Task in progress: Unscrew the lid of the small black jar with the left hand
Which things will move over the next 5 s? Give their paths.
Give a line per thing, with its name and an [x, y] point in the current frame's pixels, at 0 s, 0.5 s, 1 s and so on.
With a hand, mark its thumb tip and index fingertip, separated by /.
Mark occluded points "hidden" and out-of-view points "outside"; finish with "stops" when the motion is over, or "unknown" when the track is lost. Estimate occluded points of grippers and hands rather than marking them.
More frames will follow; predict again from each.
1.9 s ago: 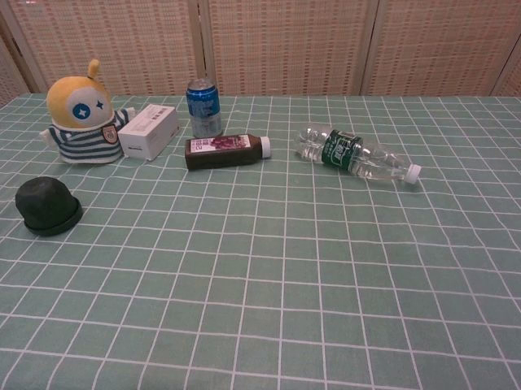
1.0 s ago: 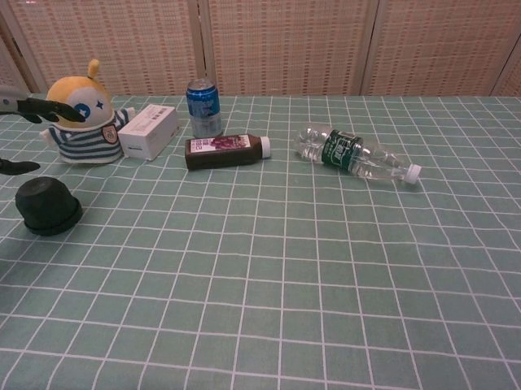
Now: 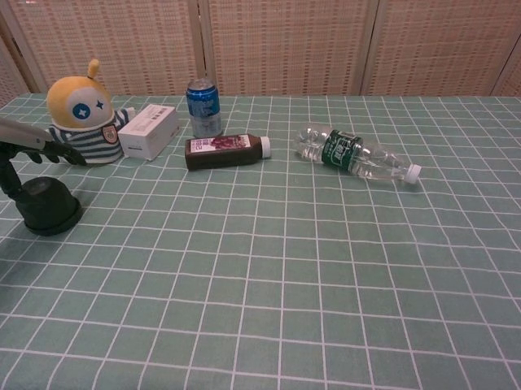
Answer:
black cup-shaped jar cover: [46, 203] [46, 203] [46, 203] [45, 204] [43, 207] [44, 206] [50, 202] [72, 175] [90, 93] [73, 132] [20, 148]
shallow round black jar base: [53, 216] [53, 216] [53, 216] [52, 217] [50, 220] [52, 220] [61, 217] [85, 188] [121, 100] [99, 142] [25, 155]
left robot hand: [34, 204]/[85, 163] [32, 215]/[79, 178] [34, 222]/[74, 187] [32, 223]/[71, 193] [30, 224]/[66, 198] [31, 224]/[68, 197] [38, 220]/[76, 192] [60, 193]/[93, 162] [88, 109]/[99, 71] [65, 151]/[91, 110] [4, 163]/[43, 132]

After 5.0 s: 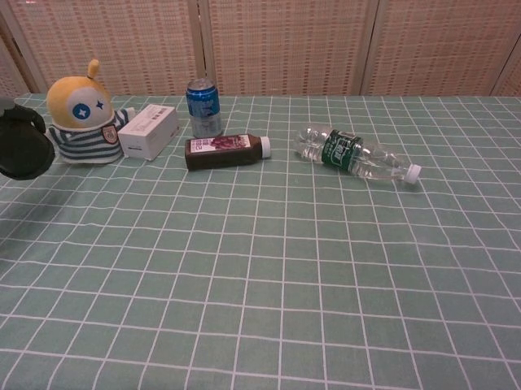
black cup-shaped jar cover: [20, 148] [2, 153] [59, 147] [53, 168] [59, 194] [61, 203] [64, 202] [79, 198] [79, 198] [81, 197] [74, 187]
shallow round black jar base: [25, 155] [6, 160] [77, 159] [72, 181] [74, 206] [72, 214] [75, 214] [85, 211] [85, 211] [87, 210] [90, 207]
left robot hand: [4, 163]/[43, 132] [0, 167]/[20, 134] [49, 165]/[79, 128] [39, 188]/[80, 153] [45, 212]/[86, 181] [46, 222]/[88, 190] [49, 222]/[91, 191] [57, 212]/[102, 173] [59, 208]/[104, 172] [62, 205]/[103, 175] [54, 193]/[91, 164]

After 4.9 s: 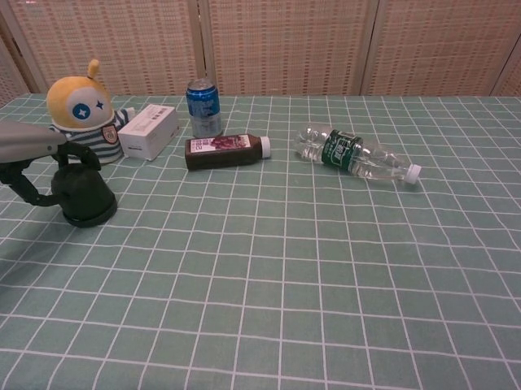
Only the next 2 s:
black cup-shaped jar cover: [82, 192] [40, 169] [10, 202] stops
left robot hand: [63, 197]/[99, 169] [19, 175]/[57, 145] [0, 205]/[25, 174] outside outside

